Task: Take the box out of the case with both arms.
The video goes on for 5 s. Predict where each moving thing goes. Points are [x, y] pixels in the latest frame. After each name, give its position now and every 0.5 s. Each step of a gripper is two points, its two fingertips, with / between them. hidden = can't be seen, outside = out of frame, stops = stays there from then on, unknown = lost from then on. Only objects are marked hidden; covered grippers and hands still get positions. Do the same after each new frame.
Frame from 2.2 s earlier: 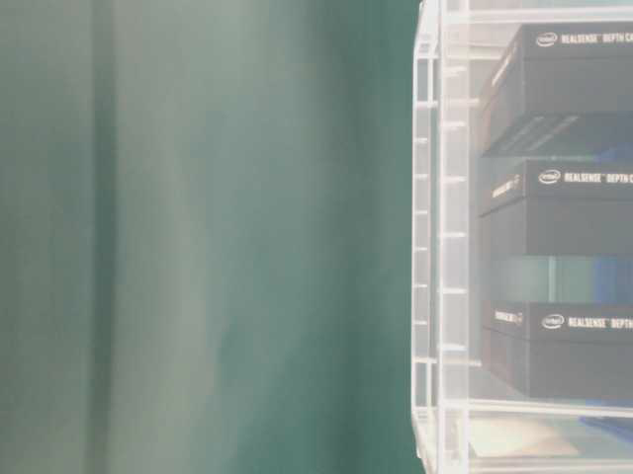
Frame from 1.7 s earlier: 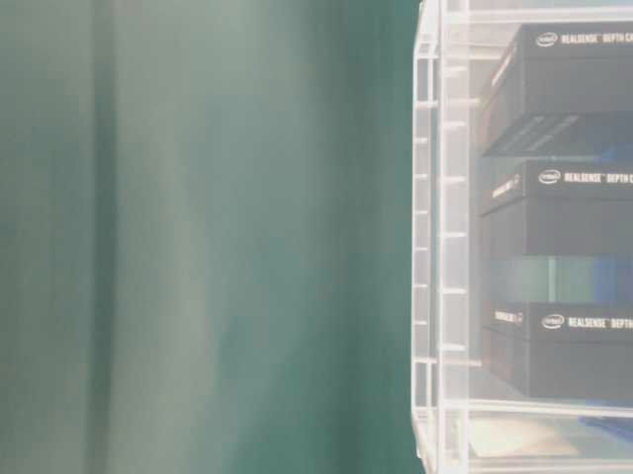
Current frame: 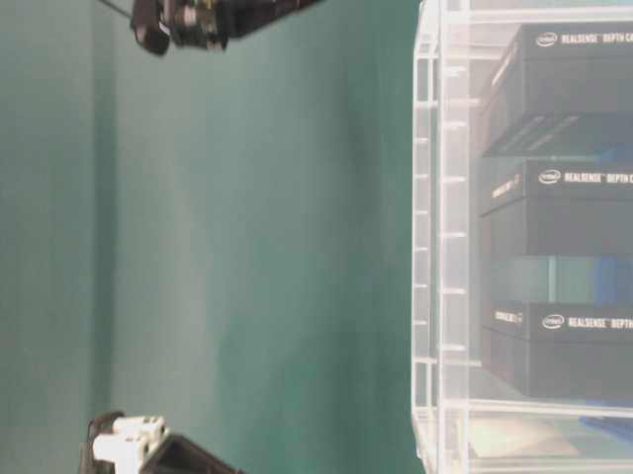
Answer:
left gripper: [274, 472]/[269, 472] [283, 400]/[284, 463] [291, 321]/[295, 412] [305, 292]/[309, 383] [317, 279]/[322, 368] [317, 279]/[322, 369] [318, 280]/[322, 370] [318, 280]/[322, 370] [319, 281]/[323, 370] [337, 284]/[341, 374] [404, 291]/[407, 383]
right gripper: [331, 0]/[338, 0] [339, 89]/[347, 11] [336, 141]/[346, 58] [337, 151]/[347, 69] [337, 151]/[347, 69] [337, 151]/[347, 69] [337, 151]/[347, 69] [337, 151]/[347, 69] [338, 151]/[348, 69] [349, 151]/[357, 68] [401, 150]/[407, 67]

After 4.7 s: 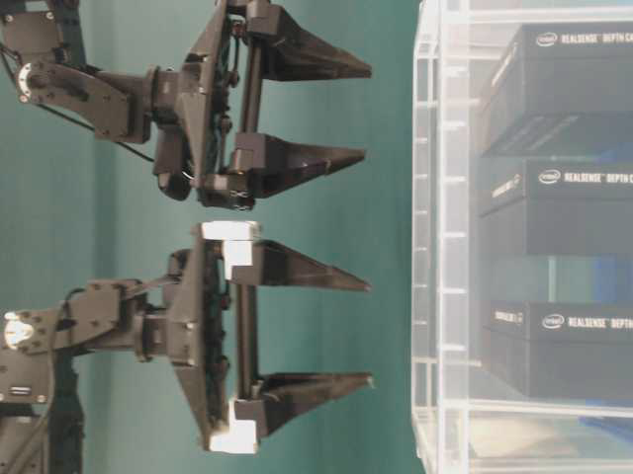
black RealSense camera box: [574, 88] [574, 88] [574, 88] [574, 91] [575, 94] [575, 96] [574, 91] [574, 89] [552, 89] [485, 94] [374, 103]
black RealSense camera box: [576, 349] [576, 349] [576, 349] [576, 349] [576, 349] [576, 349] [576, 353] [576, 355] [560, 355] [502, 348] [378, 335]
left gripper: [370, 287]/[373, 379] [428, 294]/[432, 386] [474, 295]/[478, 388] [500, 294]/[506, 387] [507, 293]/[514, 387] [507, 293]/[514, 387] [511, 302]/[517, 386] [512, 303]/[517, 384] [489, 302]/[491, 386] [427, 296]/[428, 381] [313, 289]/[313, 373]
right gripper: [365, 154]/[372, 71] [426, 148]/[432, 65] [477, 145]/[484, 65] [501, 152]/[509, 73] [507, 160]/[515, 80] [510, 163]/[518, 83] [513, 150]/[520, 77] [514, 146]/[520, 75] [489, 145]/[494, 73] [428, 148]/[434, 76] [332, 154]/[340, 85]

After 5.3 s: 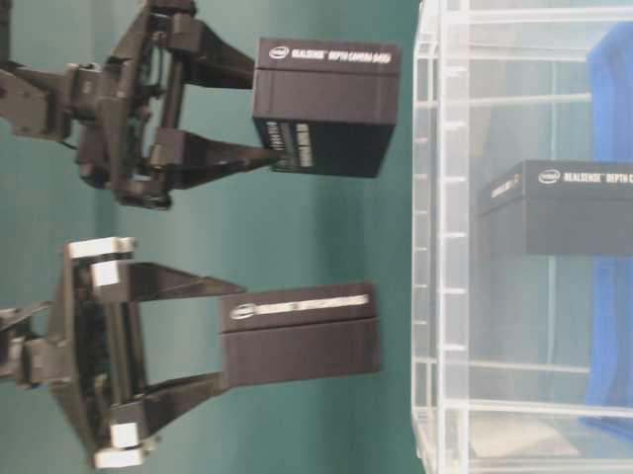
black RealSense camera box: [325, 107] [259, 106] [256, 102] [255, 101] [255, 98] [240, 88] [199, 59] [161, 12] [150, 0] [149, 0] [173, 0]
black RealSense camera box: [300, 334] [225, 339] [223, 339] [223, 340] [224, 340] [207, 347] [162, 377] [122, 423] [114, 439] [114, 439] [153, 443]
left gripper: [245, 289]/[239, 376] [183, 293]/[178, 385] [182, 294]/[177, 386] [181, 294]/[176, 386] [181, 294]/[176, 386] [163, 294]/[152, 395] [109, 308]/[89, 430] [49, 340]/[32, 472] [37, 352]/[22, 472] [37, 353]/[22, 472] [66, 356]/[52, 472]
right gripper: [283, 155]/[292, 86] [218, 152]/[229, 81] [216, 149]/[227, 78] [216, 148]/[226, 77] [216, 145]/[226, 74] [203, 142]/[211, 64] [155, 114]/[162, 37] [94, 47]/[100, 0] [75, 26]/[82, 0] [74, 25]/[81, 0] [97, 24]/[104, 0]

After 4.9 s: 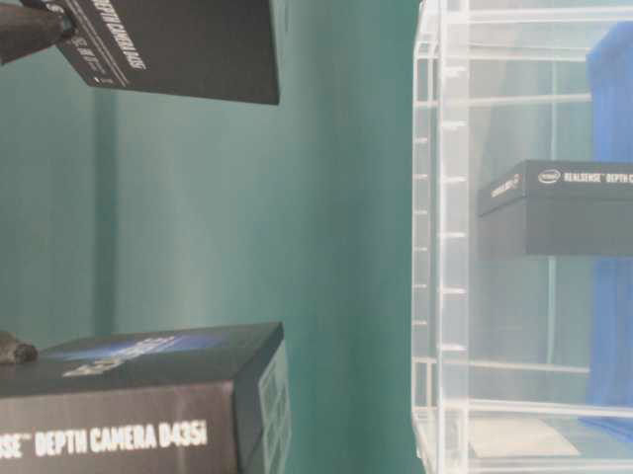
black RealSense camera box: [149, 0] [295, 0] [483, 0] [606, 3] [631, 3] [631, 2] hidden hidden hidden hidden hidden
black RealSense camera box: [115, 439] [353, 461] [564, 472] [631, 472] [631, 472] [631, 472] hidden hidden hidden hidden hidden
left gripper: [37, 353]/[22, 472] [217, 375]/[209, 472] [450, 403]/[447, 472] [601, 405]/[600, 472] [631, 397]/[631, 472] [631, 386]/[631, 472] [631, 377]/[631, 472] [580, 353]/[595, 472] [217, 322]/[232, 472] outside outside
right gripper: [74, 25]/[81, 0] [217, 19]/[224, 0] [423, 14]/[428, 0] [589, 18]/[590, 0] [631, 17]/[631, 0] [631, 21]/[631, 0] [630, 31]/[631, 0] [539, 10]/[548, 0] [275, 8]/[279, 0] outside outside

